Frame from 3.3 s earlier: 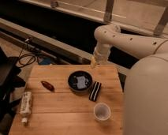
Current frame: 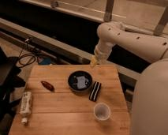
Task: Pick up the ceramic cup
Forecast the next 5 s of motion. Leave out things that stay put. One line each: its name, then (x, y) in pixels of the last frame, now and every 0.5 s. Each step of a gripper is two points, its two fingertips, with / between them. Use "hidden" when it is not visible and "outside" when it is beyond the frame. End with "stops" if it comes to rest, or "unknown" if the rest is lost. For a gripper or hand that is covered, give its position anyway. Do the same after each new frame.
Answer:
robot's right gripper: (91, 68)/(102, 63) (91, 68)/(102, 62) (90, 67)/(101, 61) (91, 68)/(102, 63) (97, 83)/(109, 78) (99, 87)/(111, 83) (101, 90)/(114, 86) (103, 95)/(116, 90) (104, 98)/(117, 93) (104, 101)/(117, 95) (103, 103)/(116, 97)

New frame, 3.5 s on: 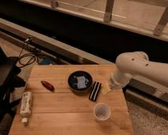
robot's right gripper: (103, 95)/(116, 90) (104, 98)/(117, 93) (104, 101)/(117, 95) (103, 103)/(116, 97) (102, 104)/(115, 99) (101, 106)/(115, 100) (100, 107)/(114, 101) (99, 108)/(113, 102) (99, 109)/(112, 103) (98, 109)/(112, 103) (98, 109)/(111, 103)

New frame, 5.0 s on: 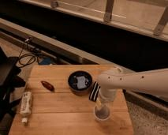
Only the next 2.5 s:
translucent white cup: (102, 112) (101, 112) (99, 111) (92, 105) (84, 101) (80, 99)
robot's right gripper: (98, 109)/(111, 103) (98, 109)/(109, 104) (99, 108)/(107, 104) (97, 101)/(99, 100) (90, 96)/(91, 95) (87, 96)/(89, 95)

